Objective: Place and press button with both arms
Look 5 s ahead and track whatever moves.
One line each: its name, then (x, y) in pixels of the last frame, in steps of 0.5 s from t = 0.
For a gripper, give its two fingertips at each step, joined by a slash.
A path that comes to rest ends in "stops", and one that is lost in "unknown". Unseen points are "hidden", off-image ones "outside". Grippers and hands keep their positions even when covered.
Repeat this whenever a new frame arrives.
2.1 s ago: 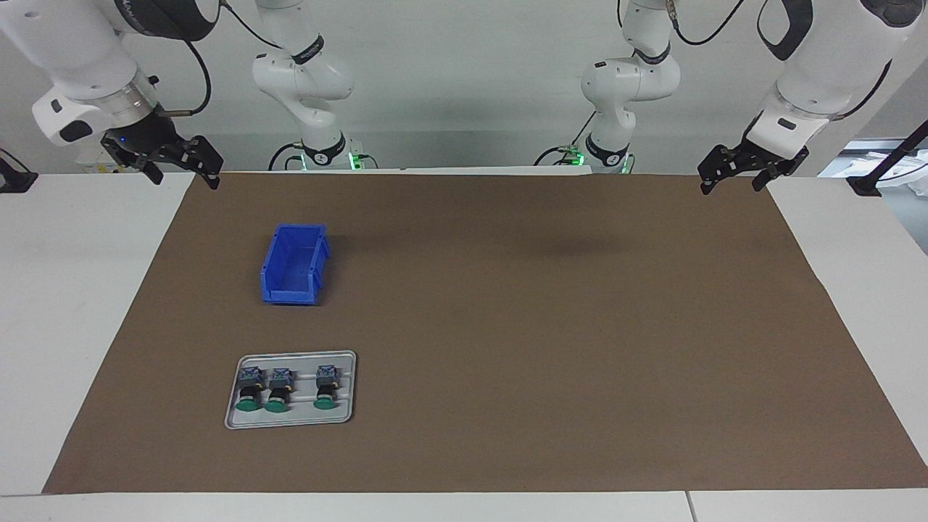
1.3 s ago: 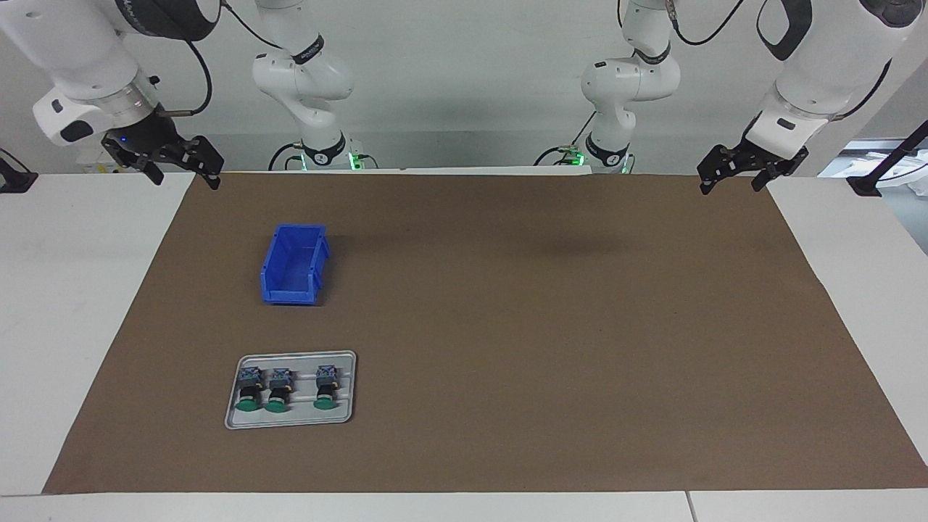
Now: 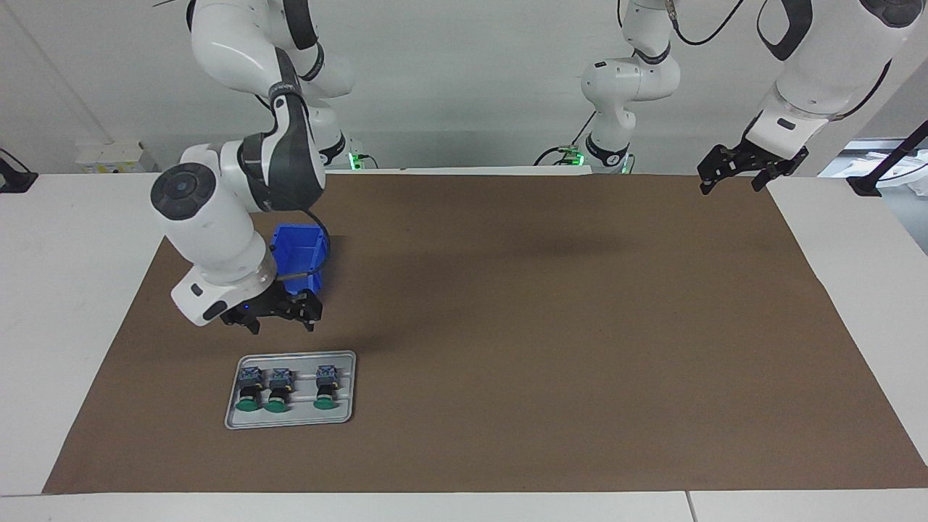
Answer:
green push button: (326, 387) (326, 387) (326, 387) (326, 387) (326, 386) (327, 376) (364, 331) (448, 295) (487, 293) (498, 297) (499, 299)
robot's right gripper: (259, 331)/(310, 329) (290, 364)/(337, 361) (303, 375)/(345, 372) (309, 383)/(347, 379) (311, 384)/(337, 381) (315, 371)/(334, 369) (363, 320)/(382, 323) (448, 284)/(461, 295) (493, 289)/(495, 304) (505, 291)/(506, 305) (506, 283)/(509, 315)

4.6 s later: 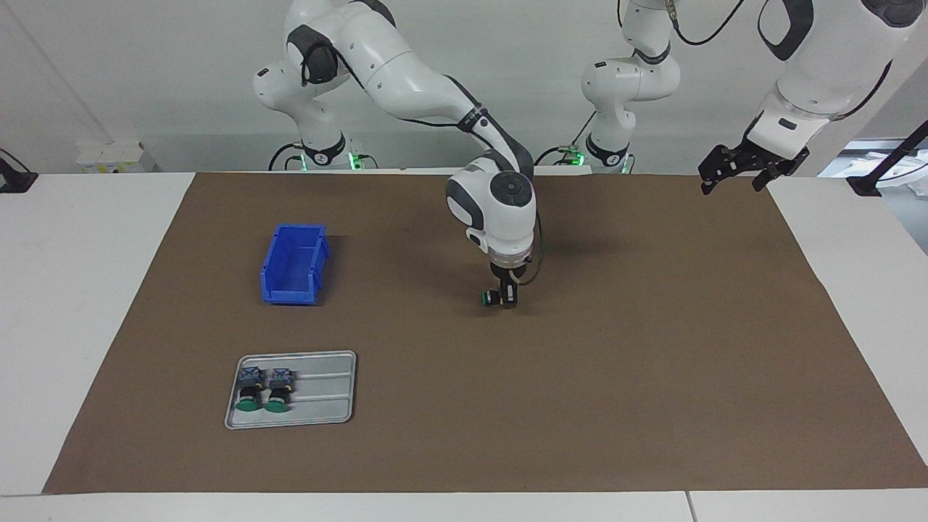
robot's left gripper: (708, 190)/(756, 186) (709, 190)/(756, 186) (709, 190)/(756, 185) (691, 197)/(734, 186) (624, 226)/(658, 204) (571, 259)/(590, 228) (530, 286)/(539, 250) (506, 310)/(509, 274) (501, 320)/(501, 285) (500, 321)/(497, 287) (497, 318)/(496, 291)
robot's right gripper: (506, 291)/(507, 307) (494, 279)/(499, 313) (375, 263)/(394, 299) (258, 236)/(294, 262) (165, 197)/(216, 207) (169, 181)/(222, 187) stops

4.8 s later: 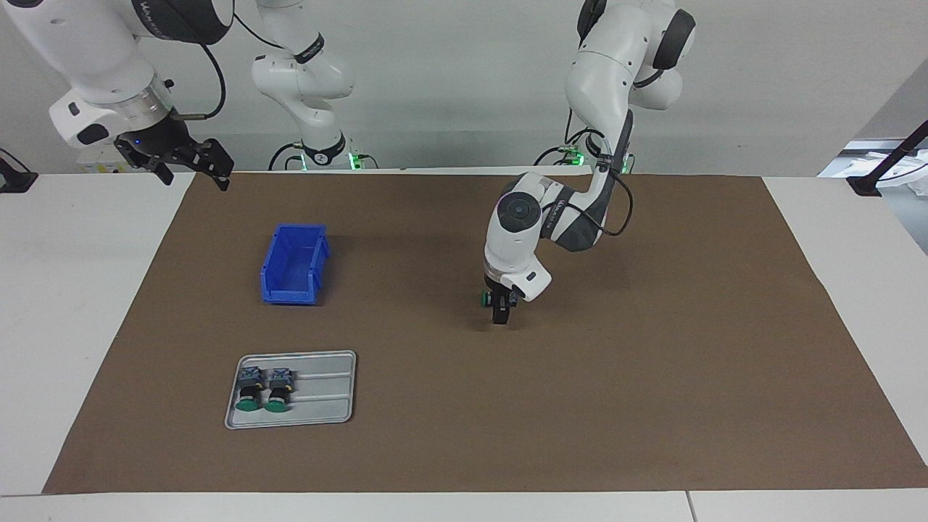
green push button: (499, 299) (500, 300) (502, 302) (522, 302) (518, 296) (515, 293) (523, 294) (522, 293) (528, 289) (534, 285) (521, 282)
robot's left gripper: (498, 320)/(496, 286) (494, 314)/(494, 295) (495, 312)/(494, 300) (517, 313)/(515, 300) (512, 304)/(511, 291) (509, 301)/(509, 288) (516, 301)/(516, 288) (516, 299)/(515, 286) (535, 299)/(533, 287) (531, 291)/(529, 279) (514, 288)/(512, 277)

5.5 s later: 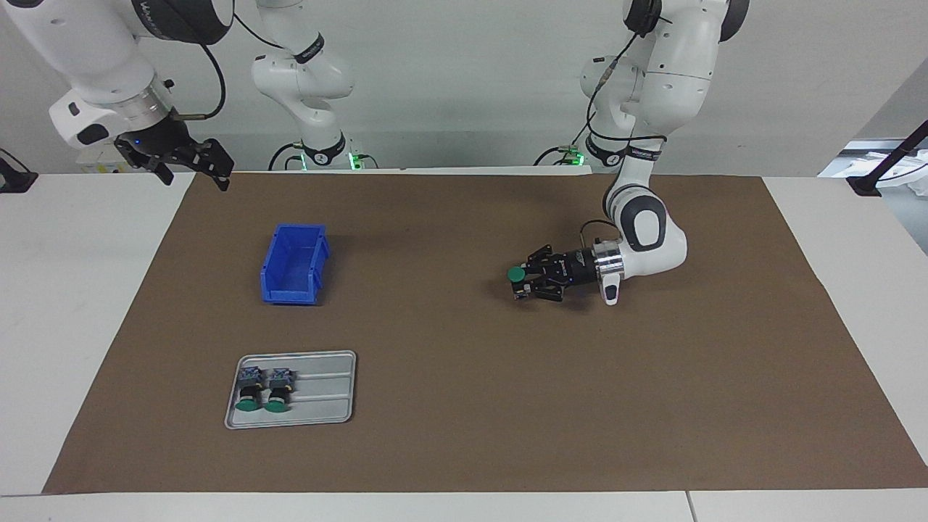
green push button: (521, 283) (519, 283) (517, 284) (515, 284) (515, 284) (519, 288) (524, 296) (528, 302) stops
robot's left gripper: (515, 289)/(513, 278) (514, 289)/(512, 278) (511, 290)/(509, 279) (511, 290)/(509, 279) (509, 290)/(507, 279) (513, 294)/(510, 279) (521, 301)/(514, 271) (523, 302)/(515, 271) (525, 304)/(518, 272) (538, 290)/(535, 258) (556, 286)/(559, 256)

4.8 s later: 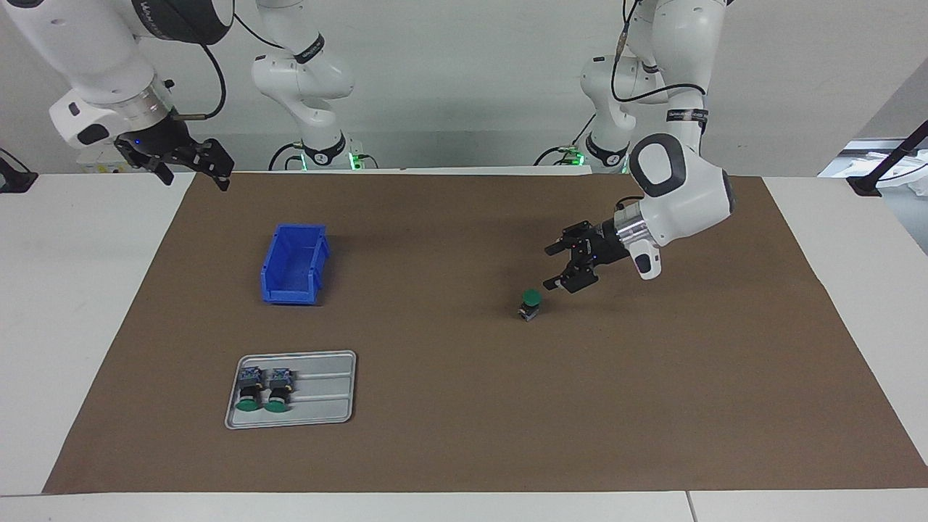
robot's left gripper: (549, 287)/(549, 255) (562, 285)/(570, 256) (572, 281)/(592, 257) (570, 279)/(601, 261) (548, 288)/(567, 280) (536, 293)/(538, 292) (536, 297)/(536, 296) (535, 298)/(535, 298) (534, 299)/(535, 299) (531, 297)/(538, 295) (558, 296)/(587, 284)

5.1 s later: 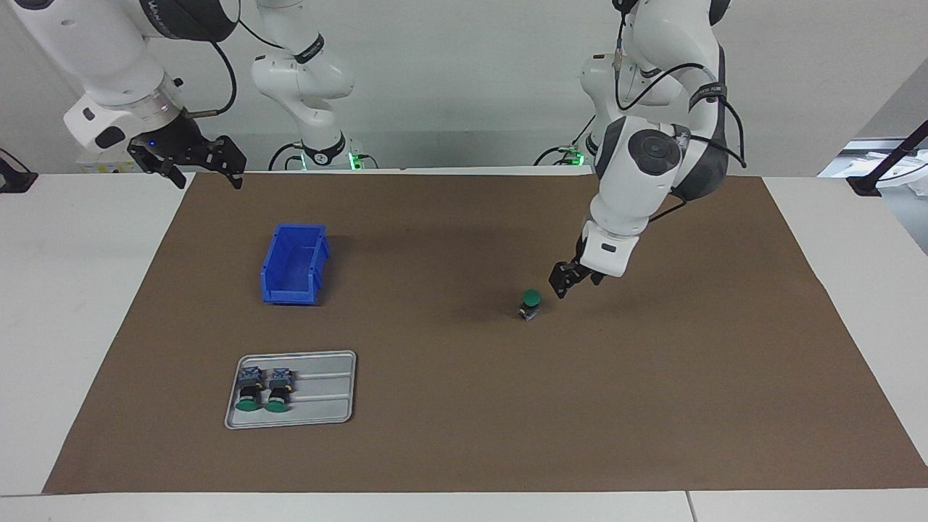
green push button: (529, 304) (529, 304) (529, 304) (529, 304) (529, 304) (529, 305) (510, 300) (438, 275) (368, 252) (321, 251) (290, 252)
robot's left gripper: (564, 295)/(595, 283) (645, 277)/(684, 268) (693, 242)/(733, 234) (706, 209)/(750, 203) (707, 202)/(751, 196) (714, 200)/(758, 194) stops
robot's right gripper: (185, 185)/(238, 185) (299, 202)/(348, 210) (458, 238)/(495, 259) (511, 274)/(543, 298) (515, 288)/(546, 312) (520, 297)/(545, 316) (525, 304)/(536, 312) (477, 284)/(491, 290) (358, 247)/(374, 248) (292, 245)/(308, 242) (284, 253)/(299, 252)

